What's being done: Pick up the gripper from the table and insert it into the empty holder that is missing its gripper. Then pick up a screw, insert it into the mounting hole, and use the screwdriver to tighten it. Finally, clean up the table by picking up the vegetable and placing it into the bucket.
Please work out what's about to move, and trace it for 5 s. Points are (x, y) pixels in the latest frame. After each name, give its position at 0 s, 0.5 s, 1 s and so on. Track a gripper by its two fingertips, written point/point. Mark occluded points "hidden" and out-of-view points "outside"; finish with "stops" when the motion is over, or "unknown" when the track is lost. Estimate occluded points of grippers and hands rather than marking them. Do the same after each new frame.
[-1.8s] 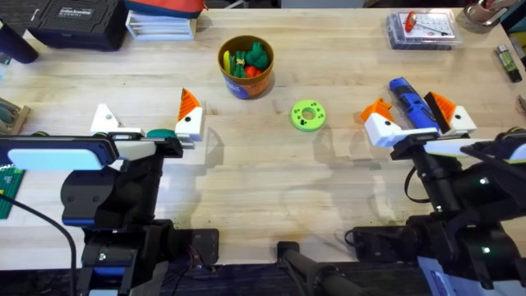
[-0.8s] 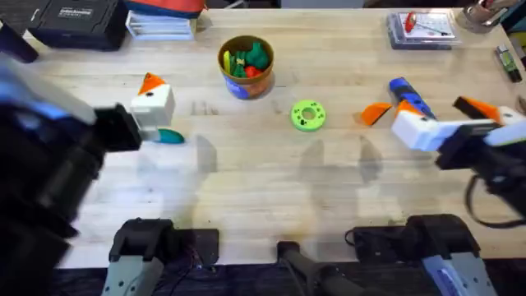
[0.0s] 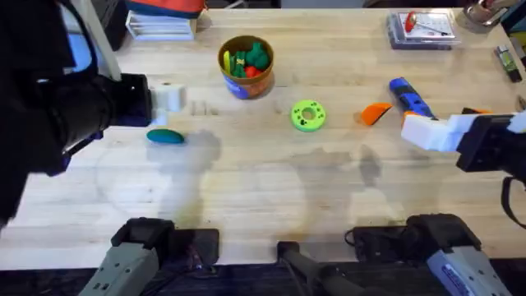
left gripper: (66, 90)/(173, 94) (140, 48)/(229, 57) (147, 62)/(235, 77) (154, 76)/(240, 97) (164, 88)/(245, 113) (177, 98)/(250, 123) (180, 100)/(251, 125) (202, 110)/(265, 149) (211, 114)/(270, 157) stops
right gripper: (406, 112)/(464, 109) (406, 112)/(464, 109) (406, 112)/(464, 109) (406, 112)/(464, 109) (406, 112)/(464, 109) (406, 112)/(464, 109) (406, 112)/(464, 109) (406, 112)/(464, 109) (399, 116)/(450, 111) (383, 118)/(422, 109) (364, 126)/(390, 104)

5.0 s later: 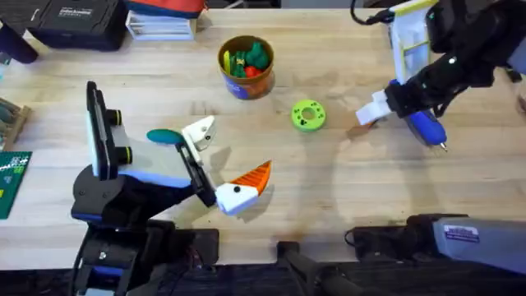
orange gripper finger piece: (376, 113) (376, 113) (376, 113) (333, 113) (290, 113) (258, 116) (242, 121) (227, 127) (220, 129) (218, 129) (214, 130)
right gripper: (364, 126)/(390, 104) (362, 124)/(390, 105) (368, 119)/(377, 112) (328, 116)/(336, 114) (288, 112)/(294, 117) (258, 113)/(263, 121) (242, 119)/(248, 126) (227, 125)/(233, 132) (221, 127)/(227, 134) (220, 126)/(226, 134) (212, 127)/(219, 135)

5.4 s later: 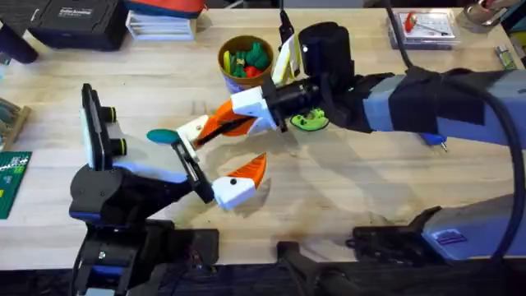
orange gripper finger piece: (212, 129) (217, 131) (224, 136) stops
left gripper: (207, 114)/(266, 152) (212, 116)/(269, 158) (248, 132)/(273, 169) stops
right gripper: (210, 124)/(217, 133) (211, 126)/(220, 136) (205, 120)/(228, 146) (235, 124)/(256, 136) (265, 127)/(283, 127) (294, 131)/(311, 118) (295, 129)/(309, 118) (296, 128)/(307, 119) (297, 128)/(307, 119) (299, 125)/(305, 120) (299, 109)/(303, 106)

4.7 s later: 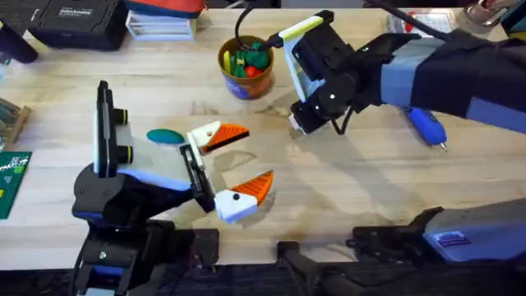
left gripper: (250, 133)/(273, 170) (250, 133)/(273, 170) (253, 137)/(274, 178) (255, 139)/(275, 183) stops
right gripper: (300, 124)/(304, 121) (298, 99)/(302, 95) (256, 117)/(260, 114) (223, 131)/(227, 128) (215, 136)/(219, 134) (214, 138)/(218, 136) (213, 138)/(217, 136) (213, 139)/(217, 136) (208, 153)/(228, 122) (239, 123)/(260, 89) (298, 153)/(323, 124)

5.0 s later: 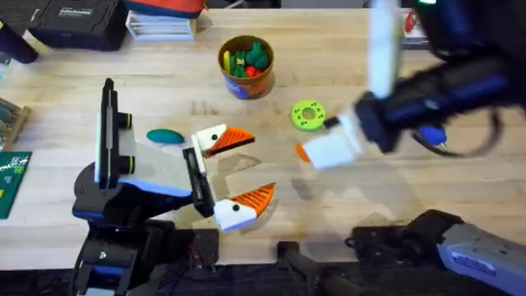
orange gripper finger piece: (229, 141) (240, 161) stops
small black screw: (215, 137) (221, 159) stops
blue electric screwdriver: (418, 113) (418, 113) (418, 113) (418, 113) (418, 113) (418, 113) (418, 115) (436, 79) (457, 45) (427, 34) (338, 35)
left gripper: (255, 139)/(275, 183) (265, 158)/(265, 160) stops
right gripper: (298, 153)/(323, 124) (317, 189)/(326, 143) (349, 136)/(369, 108) (376, 104)/(402, 88) (392, 104)/(417, 89) (390, 108)/(415, 91) (392, 107)/(409, 94) (417, 65)/(433, 58) (444, 23)/(460, 18) (421, 2)/(435, 0) (333, 6)/(344, 3)

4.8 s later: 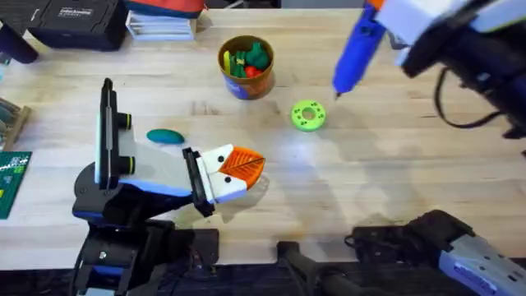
blue electric screwdriver: (367, 29) (295, 44) (222, 59) (211, 65) (208, 69) (206, 72) (205, 73) (205, 74) (205, 76) (207, 71) (221, 44)
right gripper: (367, 0)/(380, 0) (280, 15)/(291, 8) (193, 30)/(202, 16) (179, 44)/(188, 31) (176, 49)/(184, 38) (174, 53)/(182, 43) (173, 56)/(181, 45) (174, 57)/(181, 46) (174, 60)/(182, 49) (177, 52)/(184, 41) (188, 14)/(197, 2)

